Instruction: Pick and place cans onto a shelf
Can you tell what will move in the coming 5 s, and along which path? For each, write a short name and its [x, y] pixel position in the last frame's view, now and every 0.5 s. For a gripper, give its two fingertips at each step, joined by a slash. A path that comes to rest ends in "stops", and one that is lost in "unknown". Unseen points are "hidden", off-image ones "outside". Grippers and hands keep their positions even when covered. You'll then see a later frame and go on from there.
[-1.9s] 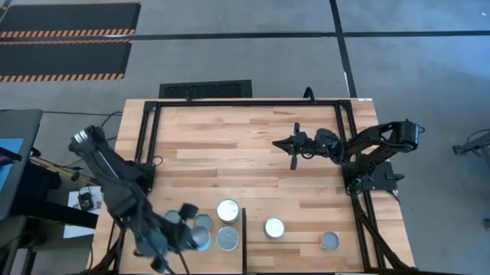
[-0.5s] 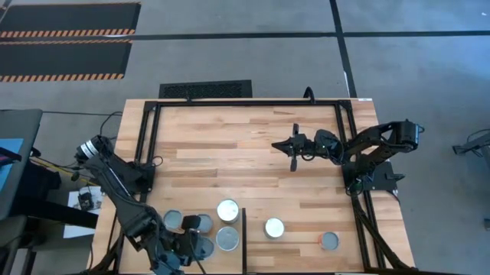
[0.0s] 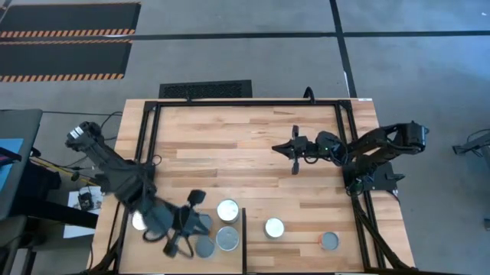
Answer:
short red and white can: [328, 241] [328, 241] [328, 241] hidden hidden hidden [282, 199] hidden hidden [220, 166] [220, 166]
robot's left gripper: [209, 234]/[209, 234] [208, 192]/[208, 192] [208, 167]/[208, 167] [208, 162]/[208, 162] [208, 162]/[208, 162] [207, 164]/[207, 164] [206, 151]/[206, 151] [205, 151]/[205, 151] [203, 157]/[203, 157] [203, 160]/[203, 160] [210, 168]/[210, 169]
robot's right gripper: [272, 148]/[272, 148] [275, 149]/[275, 149] [278, 166]/[278, 166] [306, 216]/[307, 212] [321, 249]/[328, 241] [313, 235]/[313, 234] [272, 179]/[273, 179] [237, 169]/[237, 168] [223, 172]/[222, 169] [223, 168]/[222, 161] [238, 167]/[238, 167]

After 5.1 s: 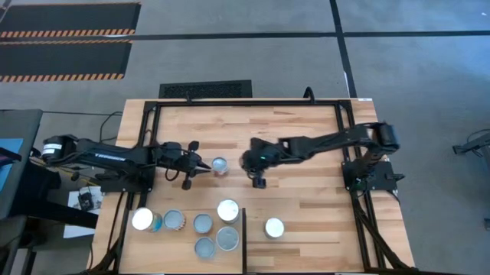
short red and white can: [220, 166] [220, 166] [217, 165] [198, 171] [181, 199] [170, 239] [173, 248] [175, 244] stops
robot's left gripper: [211, 169]/[211, 171] [221, 166]/[219, 172] [219, 169]/[219, 170] [202, 162]/[202, 162] [175, 205]/[175, 205] [162, 248]/[162, 248] [169, 258]/[169, 258] [171, 253]/[170, 254] [169, 254]/[169, 255] [171, 255]/[170, 255] [172, 251]/[169, 255]
robot's right gripper: [242, 167]/[242, 167] [254, 163]/[254, 163] [253, 166]/[254, 165] [255, 167]/[255, 166] [255, 166]/[255, 165] [255, 166]/[255, 165] [255, 167]/[255, 167] [255, 174]/[255, 173] stops

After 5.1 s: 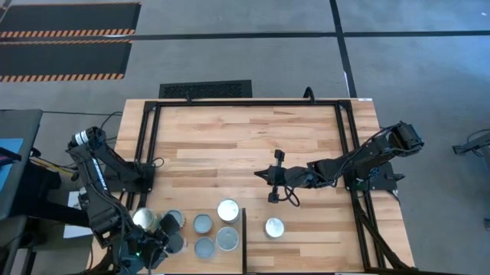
tall can with pale label: [273, 228] [273, 228] [273, 228] [273, 228] [272, 228] [267, 219] [258, 184] [238, 158] [232, 160] [226, 161] [226, 162]
robot's left gripper: [172, 251]/[169, 255] [174, 248]/[172, 251] [189, 215]/[189, 216] [206, 174]/[206, 174] [209, 161]/[209, 161] [210, 158]/[210, 158] [211, 153]/[211, 153] [206, 149]/[206, 149] [207, 148]/[207, 148] [208, 150]/[208, 150] [210, 156]/[210, 156]
robot's right gripper: [254, 174]/[255, 173] [254, 176]/[255, 175] [258, 189]/[258, 189] [279, 224]/[278, 222] [280, 241]/[278, 233] [272, 229]/[272, 228] [260, 188]/[260, 187] [239, 160]/[239, 160] [227, 163]/[227, 163] [227, 165]/[227, 165] [223, 169]/[221, 164]

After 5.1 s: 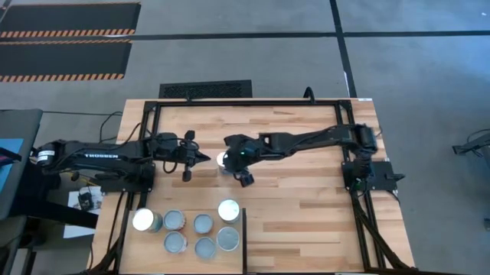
tall can with pale label: [226, 163] [226, 163] [227, 163] [215, 158] [203, 153] [184, 177] [162, 220] [149, 247] [150, 248] [151, 246] [153, 244]
robot's left gripper: [210, 158]/[210, 158] [218, 165]/[218, 167] [227, 163]/[226, 167] [225, 164]/[225, 164] [206, 154]/[206, 154] [177, 170]/[177, 170] [151, 227]/[151, 227] [138, 262]/[138, 262] [143, 263]/[143, 263] [150, 255]/[150, 255] [146, 258]/[146, 258]
robot's right gripper: [224, 169]/[222, 163] [249, 166]/[249, 166] [260, 165]/[260, 164] [261, 167]/[262, 167] [266, 169]/[266, 168] [262, 170]/[262, 169] stops

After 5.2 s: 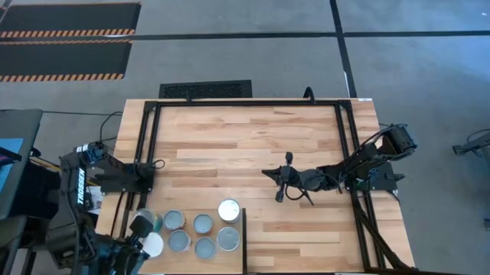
robot's left gripper: [148, 257]/[148, 257] [149, 255]/[148, 256] [149, 249]/[147, 253] [149, 246]/[147, 250] [149, 246]/[146, 251] [153, 236]/[149, 245] [159, 221]/[159, 222] [180, 230]/[180, 230] [189, 242]/[189, 242] [185, 244]/[185, 244] [176, 243]/[176, 243]

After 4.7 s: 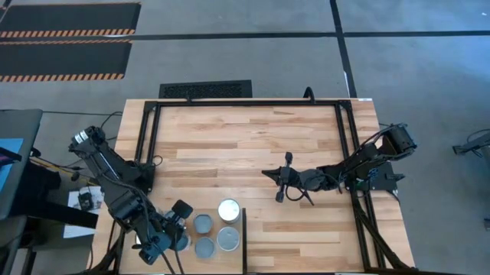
robot's left gripper: [182, 241]/[182, 241] [175, 243]/[175, 243] [184, 240]/[183, 240] [202, 207]/[202, 207] [219, 166]/[219, 166] [213, 149]/[213, 149] [205, 146]/[205, 146] [197, 148]/[197, 148] [191, 147]/[191, 147] stops
robot's right gripper: [262, 172]/[262, 172] [262, 172]/[262, 172] [262, 172]/[262, 172] [262, 172]/[262, 172] [261, 170]/[262, 170] [283, 153]/[283, 153] [297, 149]/[297, 149] [305, 143]/[306, 143] stops

